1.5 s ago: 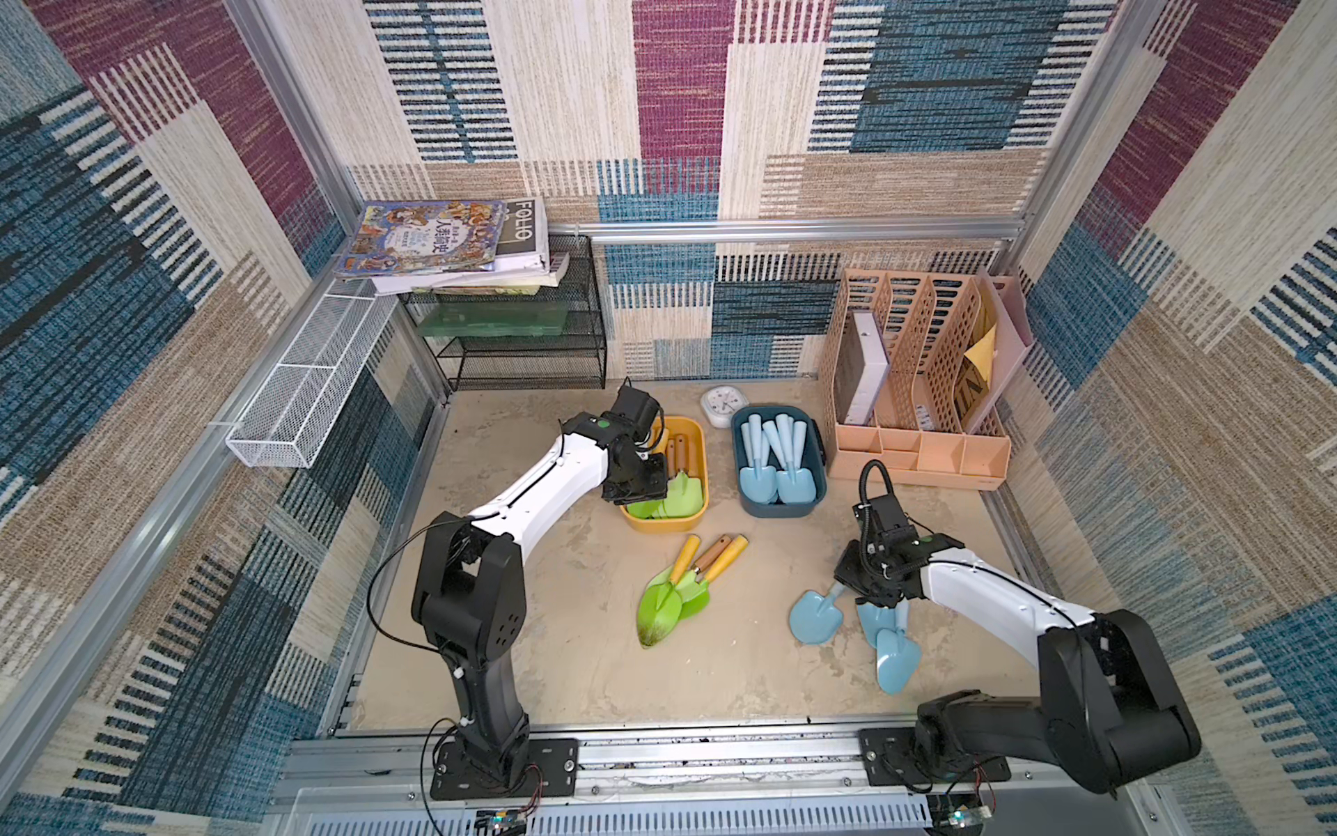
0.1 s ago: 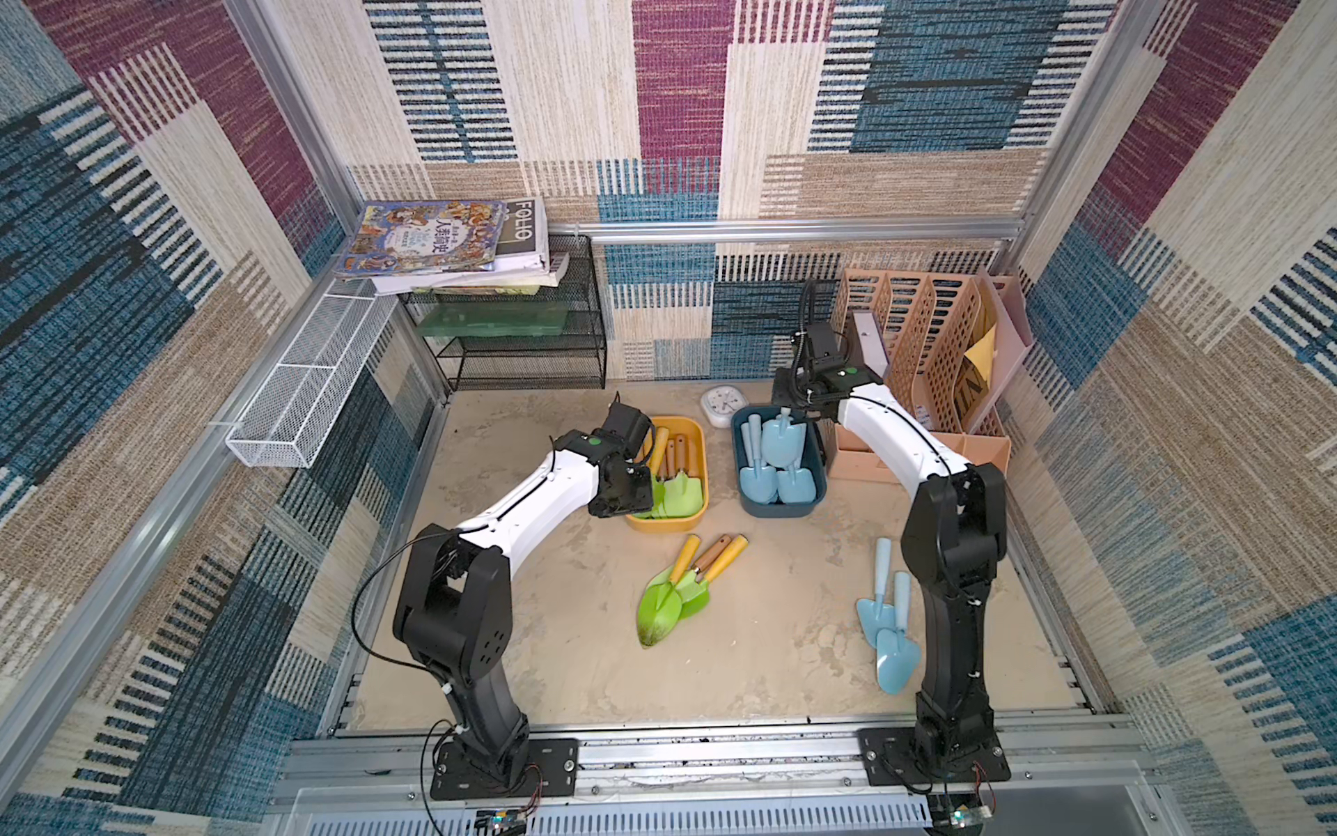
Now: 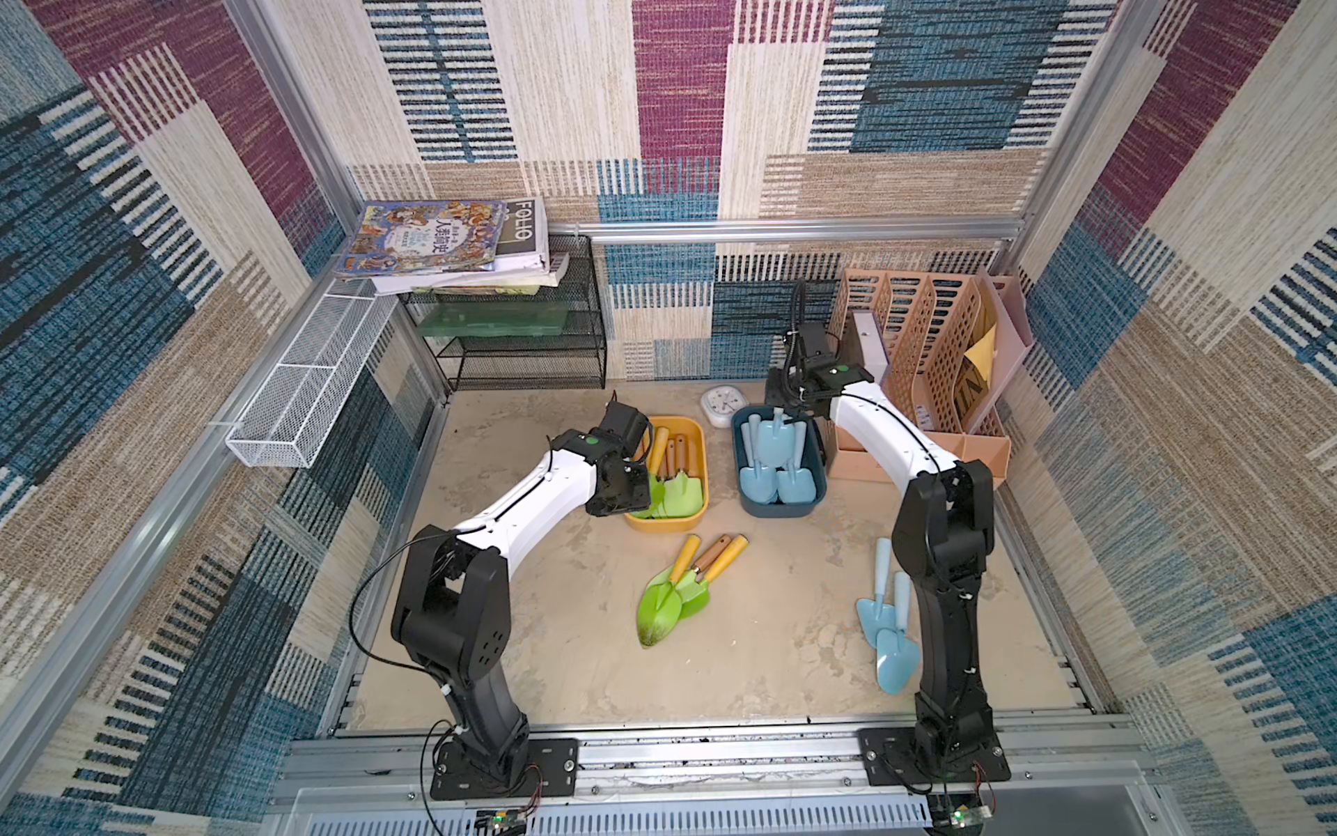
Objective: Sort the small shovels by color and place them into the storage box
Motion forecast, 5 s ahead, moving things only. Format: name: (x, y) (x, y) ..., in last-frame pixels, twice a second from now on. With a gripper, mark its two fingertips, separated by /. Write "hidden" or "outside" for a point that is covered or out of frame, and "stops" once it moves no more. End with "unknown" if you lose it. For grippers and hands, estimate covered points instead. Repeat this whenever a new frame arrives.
light blue shovel: (777, 431) (770, 447) (762, 463) stops
green shovel with yellow handle: (664, 596) (664, 596) (664, 596) (664, 596) (667, 596) (681, 591) (699, 533) (683, 471) stops
robot's left gripper: (618, 506)/(641, 502) (612, 511)/(636, 508) (626, 522)/(655, 520) (661, 545)/(689, 550) (676, 572)/(694, 576) (687, 575)/(692, 577) (721, 517)/(728, 519) (675, 440)/(682, 440) (675, 443)/(683, 443) (674, 459)/(682, 458) (667, 457)/(684, 454)
robot's right gripper: (775, 390)/(785, 392) (762, 431)/(772, 431) (756, 434)/(777, 436) (777, 428)/(801, 431) (791, 448)/(814, 453) (804, 458)/(827, 463) (816, 461)/(840, 468) (823, 459)/(847, 465) (835, 466)/(859, 472) (840, 477)/(864, 484) (855, 491)/(880, 501)

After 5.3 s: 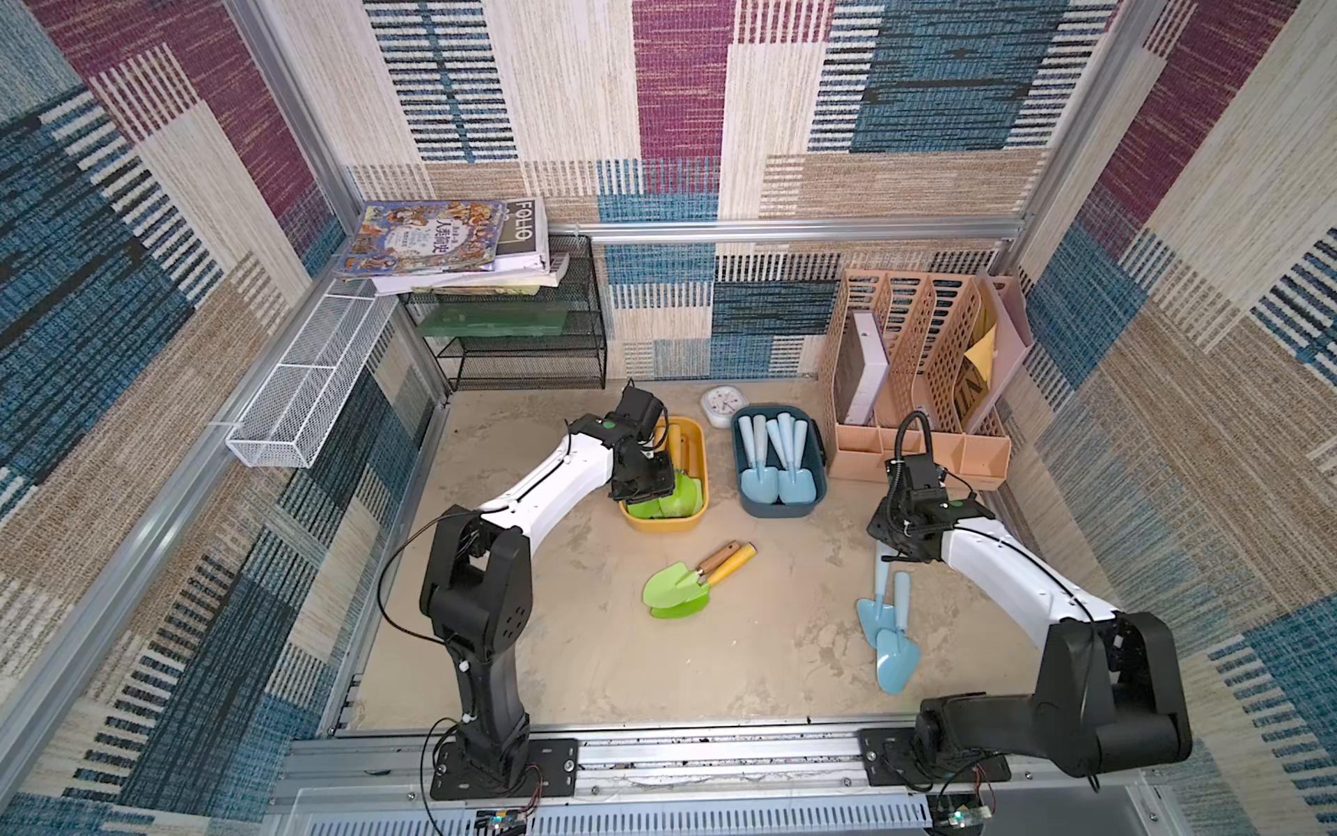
light blue shovel: (877, 598) (877, 598) (869, 598) (848, 533) (827, 468) (800, 462) stops
robot's left gripper: (654, 495)/(672, 491) (655, 495)/(673, 491) (658, 496)/(675, 491) (657, 495)/(675, 491) (653, 498)/(670, 494) (645, 501)/(663, 497) (645, 502)/(664, 498) (668, 519)/(693, 522) (706, 551)/(729, 560) (699, 555)/(719, 563) (702, 569)/(717, 576)
robot's right gripper: (881, 525)/(906, 538) (869, 553)/(892, 566) (865, 563)/(880, 571) (855, 518)/(865, 524) (828, 427)/(840, 430) (795, 423)/(806, 424) (792, 436)/(803, 437) (807, 420)/(831, 423) (814, 456)/(839, 460) (828, 467)/(853, 473) (832, 475)/(857, 481)

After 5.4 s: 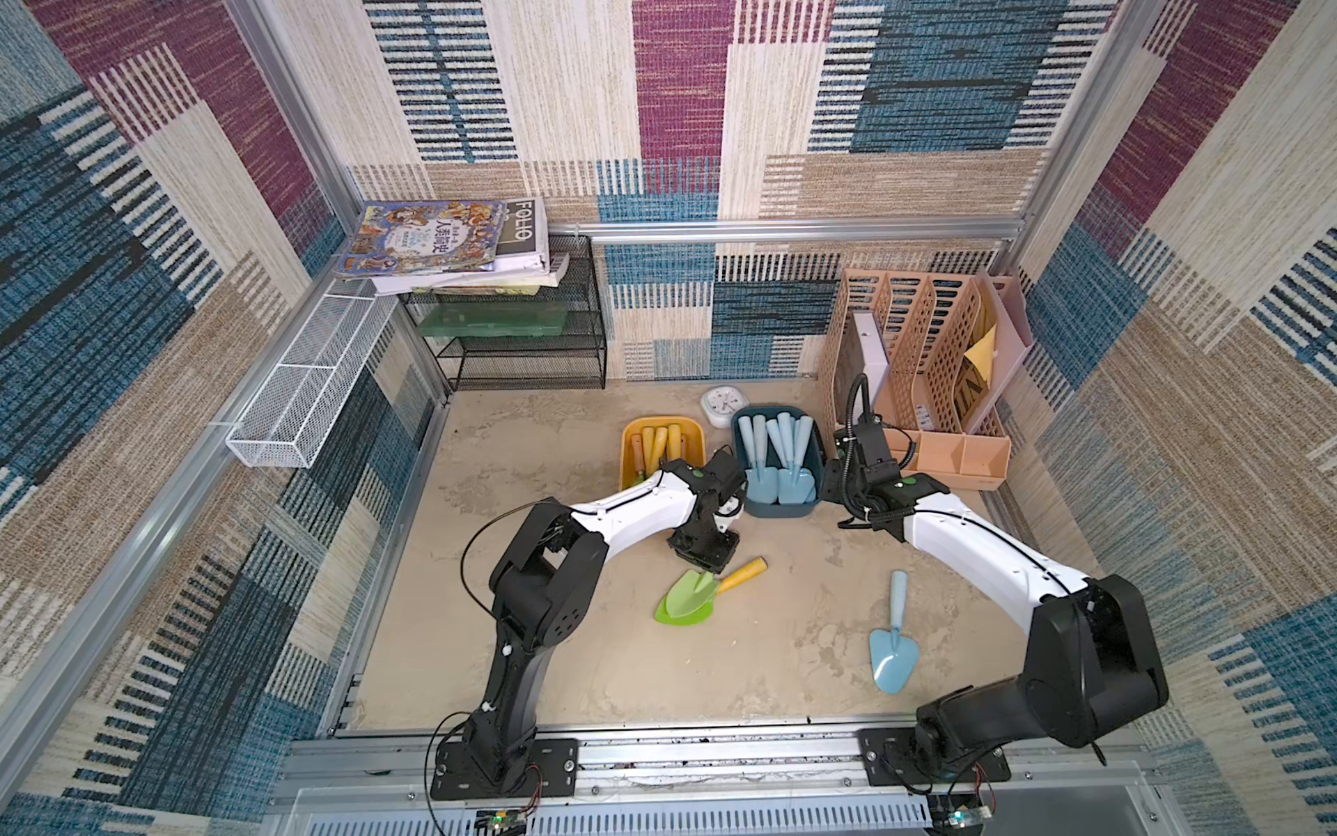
light blue shovel: (896, 637) (896, 637) (896, 637) (896, 637) (896, 637) (896, 637) (877, 637) (844, 548) (809, 464) (789, 458) (778, 466)
green shovel with wooden handle: (698, 577) (671, 502) (653, 465) (648, 474) stops
robot's left gripper: (712, 567)/(719, 571) (701, 459)/(710, 462) (656, 445)/(664, 446) (647, 460)/(658, 461) (646, 456)/(668, 456) (643, 484)/(665, 482) (647, 483)/(668, 481) (648, 484)/(669, 483) (644, 484)/(665, 482) (634, 490)/(656, 488) (635, 493)/(663, 492)
robot's right gripper: (830, 475)/(855, 481) (829, 470)/(854, 476) (829, 471)/(853, 477) (835, 476)/(859, 483) (883, 517)/(910, 534) (887, 564)/(912, 583) (870, 589)/(887, 600) (851, 498)/(863, 504) (808, 411)/(819, 413) (772, 420)/(783, 421) (760, 428)/(782, 430)

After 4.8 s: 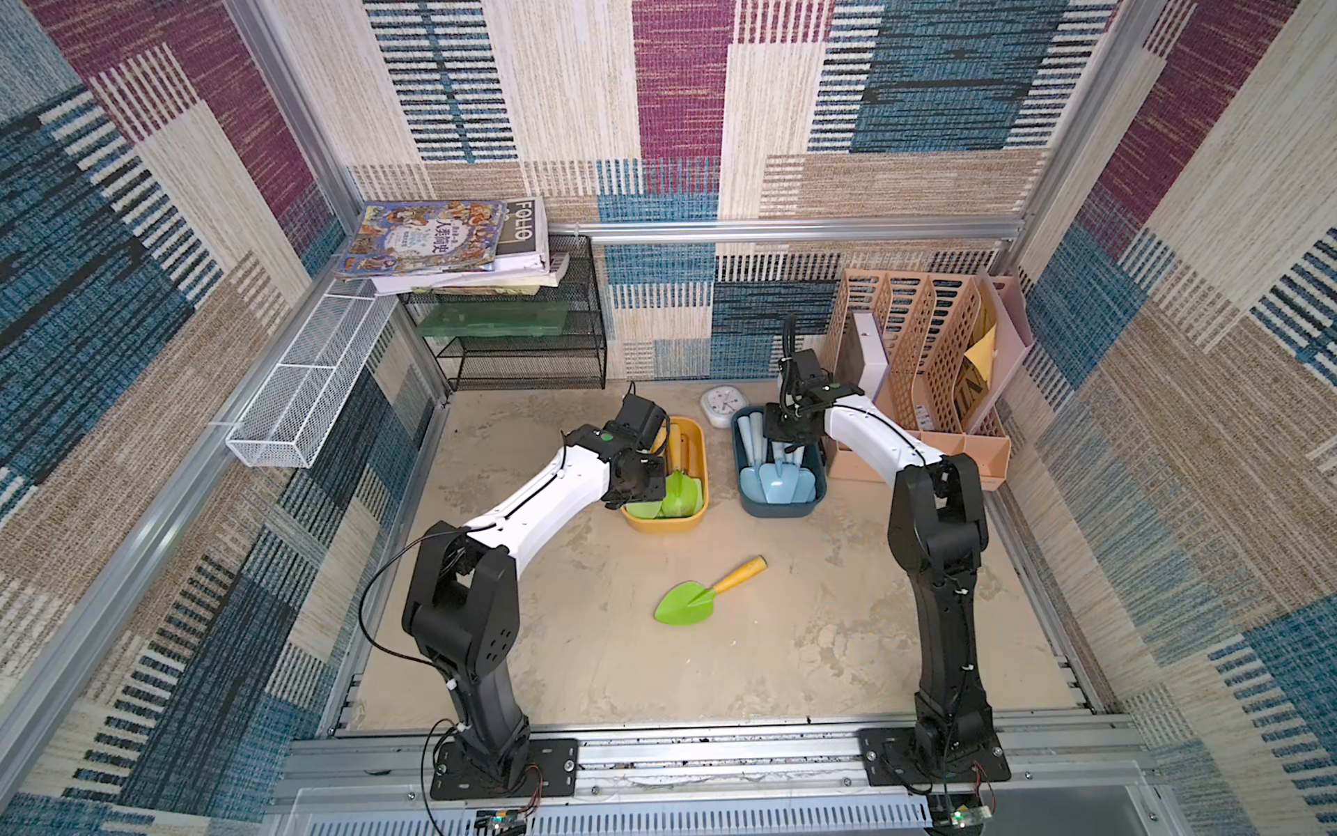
green shovel with yellow handle: (704, 594) (704, 594) (704, 594) (704, 596) (699, 574) (686, 513) (657, 480) stops
robot's left gripper: (634, 491)/(656, 489) (669, 512)/(698, 518) (733, 559)/(756, 574) (733, 584)/(753, 600) (738, 589)/(742, 593) (730, 505)/(739, 510) (655, 447)/(665, 448) (652, 446)/(662, 447) (638, 438)/(658, 438) (526, 490)/(572, 488) (484, 517)/(536, 507)
robot's right gripper: (768, 431)/(779, 432) (785, 411)/(810, 413) (816, 466)/(843, 473) (834, 474)/(861, 482) (834, 473)/(860, 482) (832, 470)/(857, 479) (831, 460)/(856, 468) (840, 463)/(866, 471) (859, 478)/(886, 487) (899, 508)/(954, 527) (897, 502)/(951, 517)

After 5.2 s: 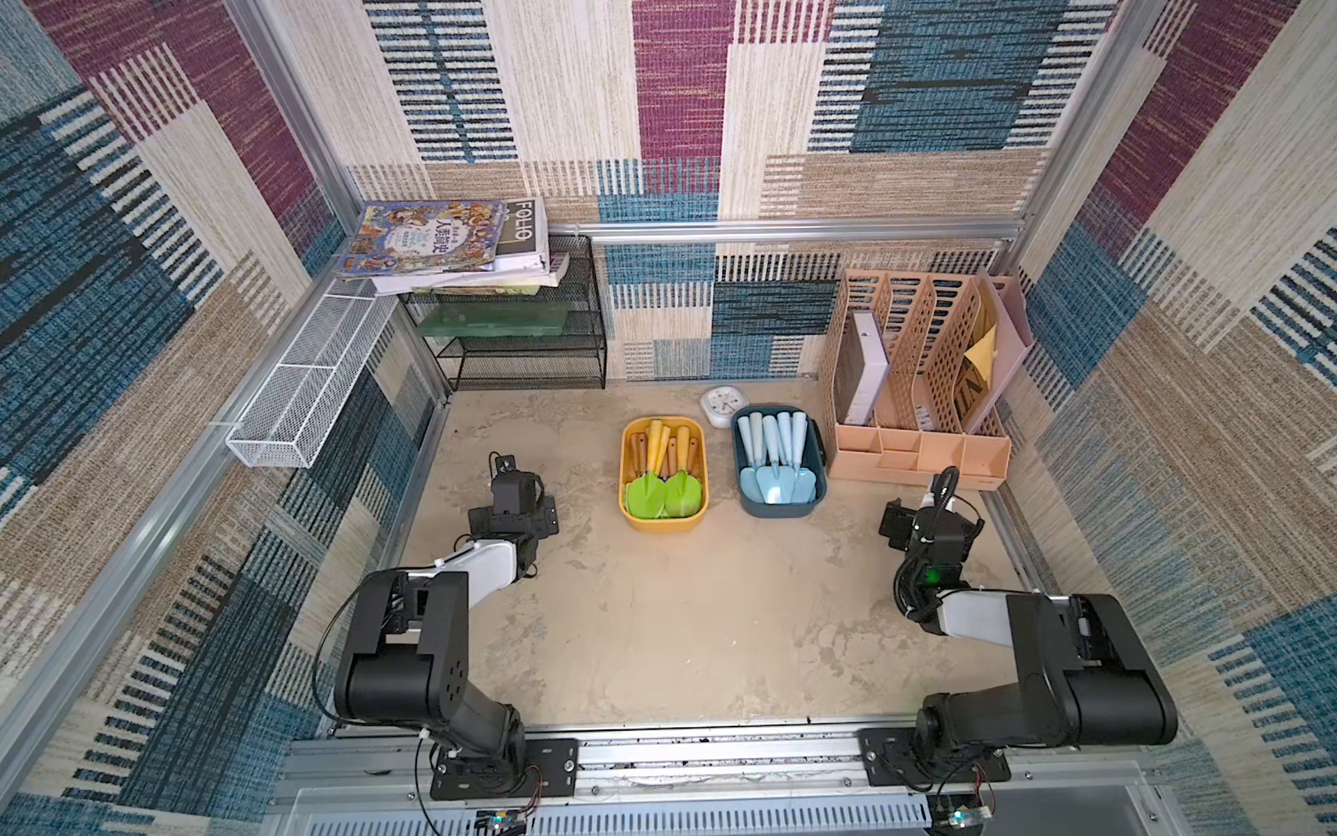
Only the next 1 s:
robot's right gripper: (901, 500)/(955, 515) (876, 496)/(928, 500) (874, 496)/(926, 499)

